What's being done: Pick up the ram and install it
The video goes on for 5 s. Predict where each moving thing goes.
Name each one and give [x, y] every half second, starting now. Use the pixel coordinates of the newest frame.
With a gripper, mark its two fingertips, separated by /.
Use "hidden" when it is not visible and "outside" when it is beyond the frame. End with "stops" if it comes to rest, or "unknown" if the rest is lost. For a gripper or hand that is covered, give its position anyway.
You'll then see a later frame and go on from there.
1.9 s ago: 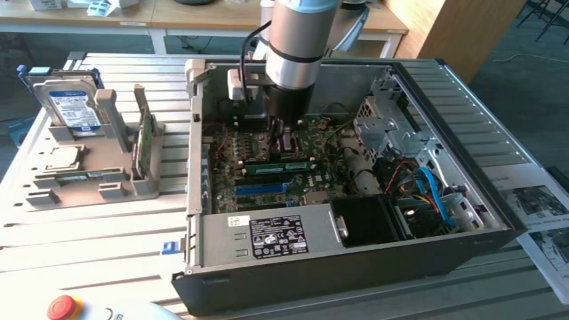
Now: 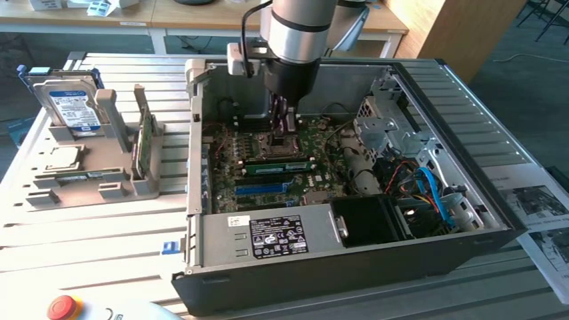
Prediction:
gripper: [277, 142]/[277, 142] [277, 138]/[277, 138] [278, 134]/[278, 134] [278, 130]/[278, 130] [279, 126]/[279, 126] [280, 123]/[280, 123] stops

